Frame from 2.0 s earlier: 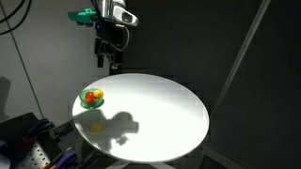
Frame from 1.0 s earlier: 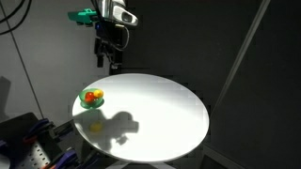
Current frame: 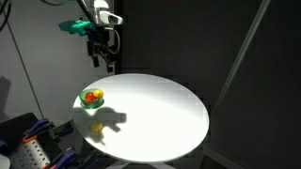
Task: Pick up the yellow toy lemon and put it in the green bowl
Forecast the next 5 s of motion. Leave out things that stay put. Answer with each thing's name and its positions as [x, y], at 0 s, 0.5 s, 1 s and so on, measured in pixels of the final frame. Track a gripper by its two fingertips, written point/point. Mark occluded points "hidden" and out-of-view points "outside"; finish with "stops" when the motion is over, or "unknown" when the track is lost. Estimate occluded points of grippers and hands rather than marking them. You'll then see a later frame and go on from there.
gripper: [110, 72]/[98, 67] [105, 81]/[93, 75] [101, 89]/[89, 82] [101, 95]/[89, 88] [101, 95]/[89, 88] [99, 100]/[88, 93] [103, 103]/[92, 96] [103, 108]/[91, 101] [102, 114]/[91, 107] [102, 120]/[92, 112] [100, 123]/[91, 115]

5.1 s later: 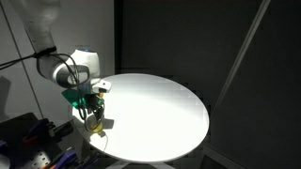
yellow toy lemon: [96, 127] [96, 127] [96, 127] [96, 127] [96, 127] [96, 127] [96, 127] [96, 127] [96, 127] [95, 119] [94, 110]
gripper: [99, 123]/[91, 114] [98, 123]/[90, 114] [100, 124]/[93, 116] [102, 126]/[94, 118] [102, 128]/[95, 120] [102, 129]/[94, 122] [102, 130]/[95, 122] [101, 130]/[96, 125] [99, 128]/[93, 124] [99, 120]/[94, 116] [97, 111]/[91, 107]

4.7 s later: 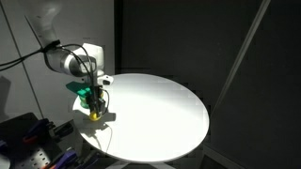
yellow toy lemon: [95, 116] [94, 107] [93, 103] [93, 98] [93, 95] [92, 93] [91, 92] [90, 95] stops
gripper: [99, 117]/[93, 113] [97, 108]/[91, 105] [97, 102]/[90, 99] [98, 97]/[91, 95] [98, 94]/[90, 92] [96, 93]/[89, 91] [94, 92]/[87, 90] [94, 91]/[86, 90] [96, 91]/[84, 89] [99, 94]/[88, 91] [99, 94]/[88, 91]

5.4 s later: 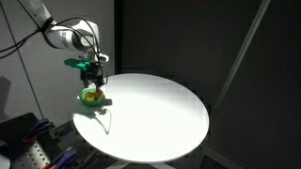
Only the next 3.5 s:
gripper: [98, 92]/[88, 89] [97, 88]/[87, 83] [95, 82]/[84, 78] [89, 81]/[79, 76] [84, 81]/[74, 75] [83, 78]/[73, 72] stops

